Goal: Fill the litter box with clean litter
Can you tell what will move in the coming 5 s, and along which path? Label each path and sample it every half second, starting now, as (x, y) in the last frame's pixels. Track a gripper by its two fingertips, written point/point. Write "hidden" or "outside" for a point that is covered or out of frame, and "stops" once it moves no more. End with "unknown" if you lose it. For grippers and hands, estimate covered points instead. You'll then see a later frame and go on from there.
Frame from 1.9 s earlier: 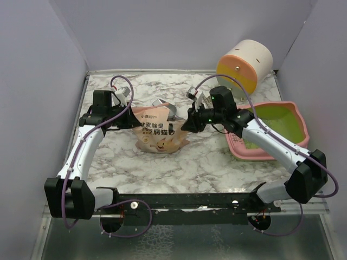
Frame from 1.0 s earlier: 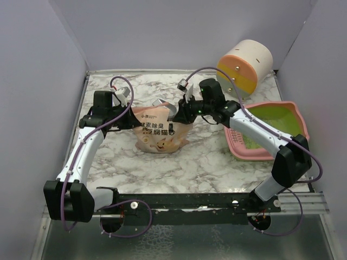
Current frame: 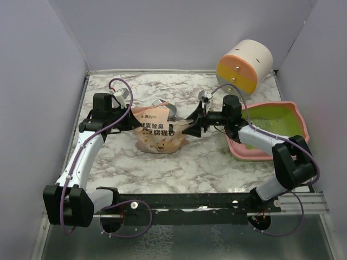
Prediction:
peach cat litter bag: (160, 130) (160, 130) (159, 129) (158, 128) (159, 128) (163, 129) (164, 129) (165, 134) stops
robot's left gripper: (141, 124)/(141, 124) (140, 123)/(141, 123) (123, 114)/(129, 116) (150, 123)/(155, 134) (161, 122)/(164, 138) (165, 121)/(166, 137) (164, 122)/(164, 138) (150, 119)/(150, 136) (146, 125)/(146, 125) stops
robot's right gripper: (183, 131)/(184, 122) (181, 129)/(181, 129) (182, 128)/(182, 128) (182, 128)/(182, 128) (182, 129)/(183, 128) (183, 129)/(184, 129) (184, 130)/(184, 130) (184, 130)/(184, 130) (186, 130)/(187, 130) (192, 124)/(194, 121) (182, 140)/(184, 133)

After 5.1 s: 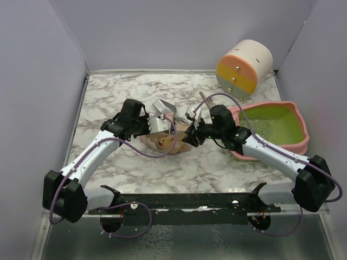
peach cat litter bag: (165, 136) (164, 135) (163, 133) (163, 131) (163, 132) (163, 133) (164, 135) (164, 135) (163, 134) (160, 131) (160, 130)
robot's left gripper: (146, 126)/(146, 126) (146, 126)/(146, 126) (145, 127)/(145, 127) (148, 119)/(149, 124) (164, 115)/(166, 127) (168, 119)/(169, 137) (166, 130)/(167, 136) (166, 133)/(166, 133) (164, 131)/(164, 131) (160, 125)/(160, 125) (162, 125)/(162, 125)
robot's right gripper: (182, 139)/(185, 132) (181, 135)/(185, 128) (179, 135)/(183, 126) (181, 133)/(182, 132) (181, 134)/(181, 133) (181, 134)/(181, 133) (181, 134)/(181, 133) (180, 137)/(182, 130) (182, 131)/(182, 130) (191, 101)/(201, 95) (206, 96)/(214, 95)

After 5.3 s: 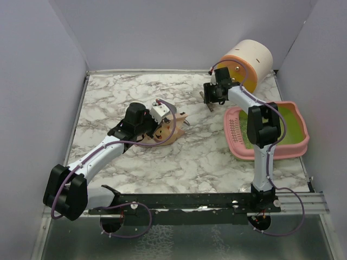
long metal bag clip: (208, 101) (208, 101) (209, 102) (211, 98) (204, 123) (199, 138) (198, 140) (198, 140) (198, 140) (197, 141) (197, 143)
robot's left gripper: (162, 125)/(162, 125) (164, 125)/(164, 126) (164, 126)/(164, 126) (165, 106)/(172, 114) (167, 99)/(175, 113) (176, 113)/(180, 127) (184, 123)/(184, 134) (187, 125)/(187, 131) (188, 128)/(188, 129) (188, 129)/(188, 129) (188, 131)/(188, 131)
robot's right gripper: (205, 102)/(213, 101) (206, 102)/(214, 102) (208, 99)/(209, 98) (214, 97)/(215, 97) (209, 125)/(209, 125) (206, 137)/(206, 136) (205, 138)/(205, 137) (204, 138)/(204, 137) (204, 138)/(204, 137) (204, 139)/(204, 131) (202, 137)/(203, 129)

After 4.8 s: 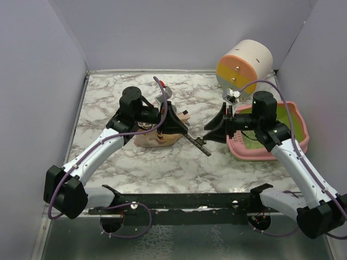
long metal bag clip: (197, 144) (197, 143) (198, 133) (199, 118) (199, 109) (198, 110) (198, 114) (192, 119) (184, 125) (179, 129) (175, 133)
robot's left gripper: (188, 131)/(188, 131) (188, 130)/(188, 130) (187, 120)/(188, 126) (154, 116)/(161, 128) (158, 116)/(162, 130) (169, 115)/(172, 130) (172, 118)/(174, 130) (176, 125)/(176, 126) (176, 133)/(176, 133) stops
robot's right gripper: (203, 136)/(204, 128) (201, 138)/(202, 131) (201, 133)/(201, 132) (204, 109)/(205, 108) (199, 103)/(199, 102) (199, 108)/(199, 107) (199, 113)/(199, 111) (200, 118)/(200, 117) (198, 123)/(198, 121) (195, 133)/(195, 132) (192, 132)/(192, 130)

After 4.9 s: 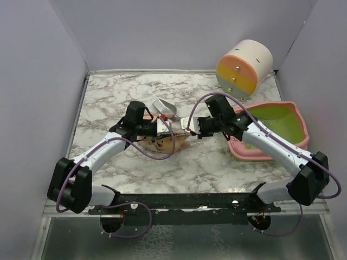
long metal bag clip: (175, 133) (173, 133) (172, 133) (169, 132) (167, 131) (166, 132) (165, 133) (169, 133) stops
robot's left gripper: (175, 134)/(175, 134) (168, 120)/(170, 124) (159, 127)/(161, 133) (156, 124)/(159, 132) (155, 123)/(159, 131) (154, 118)/(158, 126) (151, 115)/(157, 122) (145, 93)/(154, 98) (128, 74)/(135, 73) (129, 108)/(137, 106) (124, 112)/(132, 111)
robot's right gripper: (193, 132)/(193, 131) (190, 132)/(189, 131) (187, 132)/(186, 131) (186, 132)/(186, 130) (178, 130)/(178, 129) (172, 133)/(172, 131) (175, 137)/(174, 121) (182, 117)/(191, 99) (210, 107)/(221, 103) (209, 111)/(220, 109) (214, 111)/(224, 107)

